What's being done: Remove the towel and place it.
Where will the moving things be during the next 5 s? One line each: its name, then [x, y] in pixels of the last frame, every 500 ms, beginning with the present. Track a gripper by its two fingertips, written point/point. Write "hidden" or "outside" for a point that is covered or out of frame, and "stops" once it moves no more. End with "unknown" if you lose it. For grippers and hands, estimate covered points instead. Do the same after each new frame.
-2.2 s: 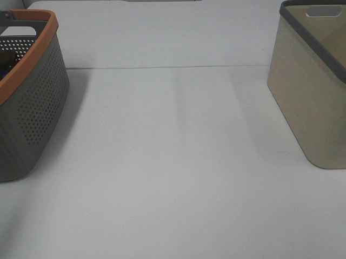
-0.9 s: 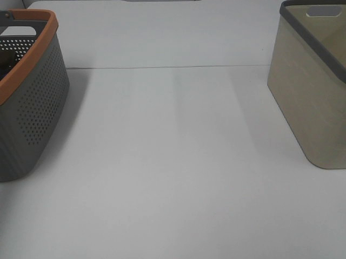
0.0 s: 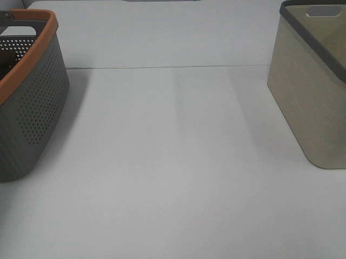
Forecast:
dark navy towel: hidden hidden hidden [1, 55] [15, 44] [45, 39] [75, 34] [87, 32] [120, 37] [190, 53] [186, 55]
right gripper: outside outside outside outside outside outside [243, 70]/[274, 32] [187, 55]/[226, 17] [151, 62]/[165, 33] [142, 89]/[143, 69] [142, 87]/[144, 67]

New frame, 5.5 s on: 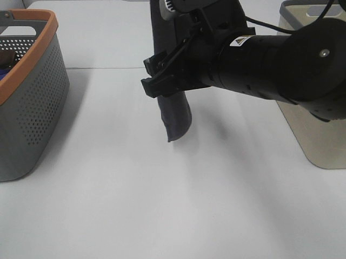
dark navy towel: [176, 57] [159, 54] [163, 60] [158, 55] [159, 55] [158, 55] [161, 58] [164, 60] [164, 60] [165, 62] [162, 64]
right gripper: [143, 84]/[145, 64] [151, 95]/[160, 70] [152, 92]/[164, 65] [158, 88]/[173, 58] [158, 86]/[172, 57] [152, 86]/[162, 58] [147, 93]/[157, 66] [149, 97]/[164, 68] [154, 94]/[170, 62] [161, 96]/[171, 60] [157, 93]/[166, 65]

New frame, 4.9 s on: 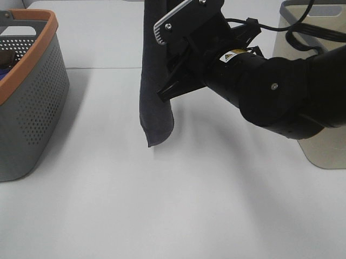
dark navy towel: [161, 64] [163, 64] [165, 64] [167, 63] [155, 58] [178, 49] [180, 35] [180, 51] [174, 85] [174, 106] [170, 127]
left gripper: outside outside outside outside outside outside outside [110, 25]/[113, 24] [100, 83]/[104, 82] [98, 133]/[102, 132] [87, 168]/[98, 169]
right gripper: [158, 95]/[168, 65] [152, 88]/[163, 67] [154, 82]/[162, 69] [159, 77]/[164, 71] [168, 58]/[171, 53] outside outside [206, 32]/[207, 28] [210, 87]/[211, 83] [219, 125]/[220, 120] [225, 148]/[229, 140]

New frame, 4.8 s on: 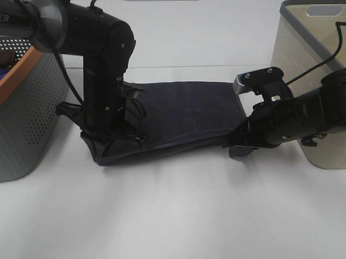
dark navy towel: [174, 120] [166, 138] [169, 148] stops
left gripper: [97, 160]/[101, 160] [73, 176]/[95, 180] [64, 157]/[105, 174] [50, 107]/[94, 123] [24, 89]/[44, 101] outside outside outside outside outside outside
right gripper: [223, 144]/[224, 140] [229, 153]/[236, 141] [237, 144]/[238, 135] [206, 159]/[224, 142] [269, 222]/[280, 186] outside outside outside outside outside outside

